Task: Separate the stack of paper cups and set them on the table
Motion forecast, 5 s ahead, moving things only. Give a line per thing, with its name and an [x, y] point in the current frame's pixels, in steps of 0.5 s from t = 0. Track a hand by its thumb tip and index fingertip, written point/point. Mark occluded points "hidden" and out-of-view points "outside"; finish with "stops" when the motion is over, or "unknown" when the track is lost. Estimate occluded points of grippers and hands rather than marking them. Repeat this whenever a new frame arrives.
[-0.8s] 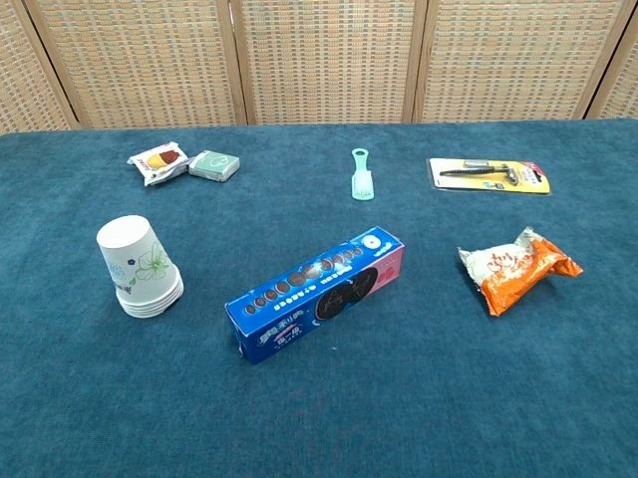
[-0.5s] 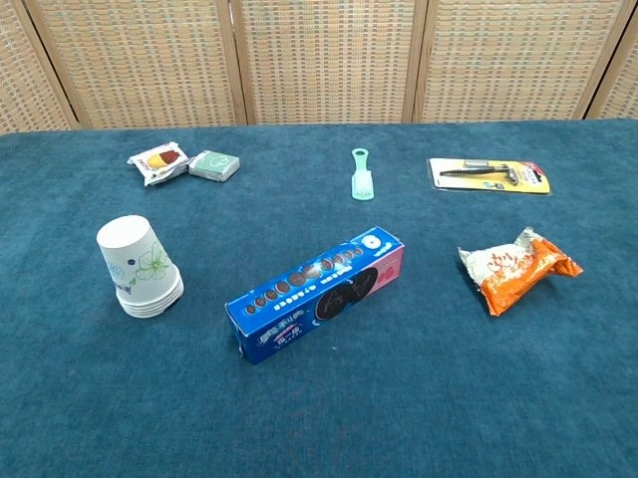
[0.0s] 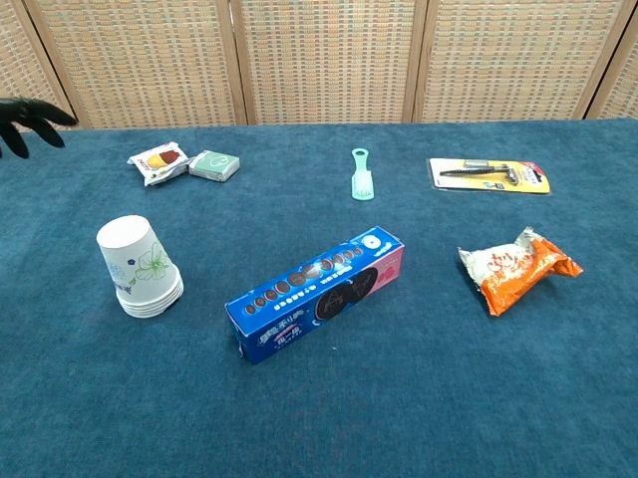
white floral paper cup: [138, 261] [138, 261] [138, 261] [136, 259] [139, 205] [177, 114] [301, 93] [389, 102] [410, 119] [408, 126] [406, 123]
stack of white paper cups: [143, 272] [143, 272] [143, 272] [142, 270] [149, 216] [195, 119] [321, 94] [408, 104] [428, 121] stops
left robot hand: [0, 204]/[76, 122] [67, 262]/[133, 183] [99, 272]/[157, 206] [109, 269]/[146, 218] [112, 215]/[134, 166] [153, 122]/[158, 89] [278, 97]/[276, 83] [366, 107]/[359, 100] [387, 123]/[378, 115] [386, 130]/[377, 122] [386, 131]/[376, 125]
right robot hand: outside outside outside outside outside outside [588, 1]/[553, 0] [543, 56]/[507, 14] [497, 101]/[465, 37] [474, 112]/[449, 60] [463, 111]/[441, 76]

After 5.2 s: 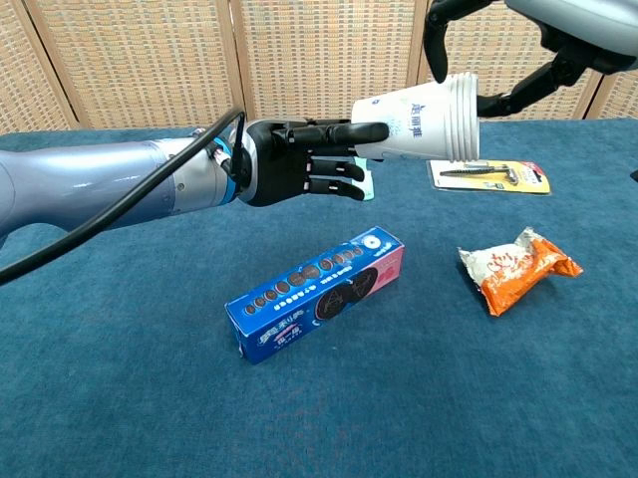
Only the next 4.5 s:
white floral paper cup: [405, 122] [405, 119] [410, 120] [396, 118] [324, 103] [222, 112] [151, 167] [96, 217] [103, 221] [103, 221]
stack of white paper cups: [425, 121] [427, 117] [434, 115] [448, 114] [496, 116] [583, 159] [634, 221] [636, 274] [613, 286] [613, 286]
left robot hand: [387, 131]/[377, 125] [387, 132]/[377, 125] [389, 137]/[379, 129] [375, 138]/[366, 126] [303, 119]/[294, 106] [198, 122]/[198, 90] [127, 172]/[140, 131] [75, 218]/[97, 180] [85, 222]/[129, 149] [57, 174]/[93, 88]
right robot hand: [461, 108]/[441, 81] [458, 106]/[437, 87] [463, 103]/[443, 83] [477, 101]/[457, 81] [536, 92]/[516, 73] [620, 115]/[606, 113] [636, 184]/[630, 181] [636, 253]/[610, 242] [636, 258]/[535, 240] [636, 162]/[538, 129]

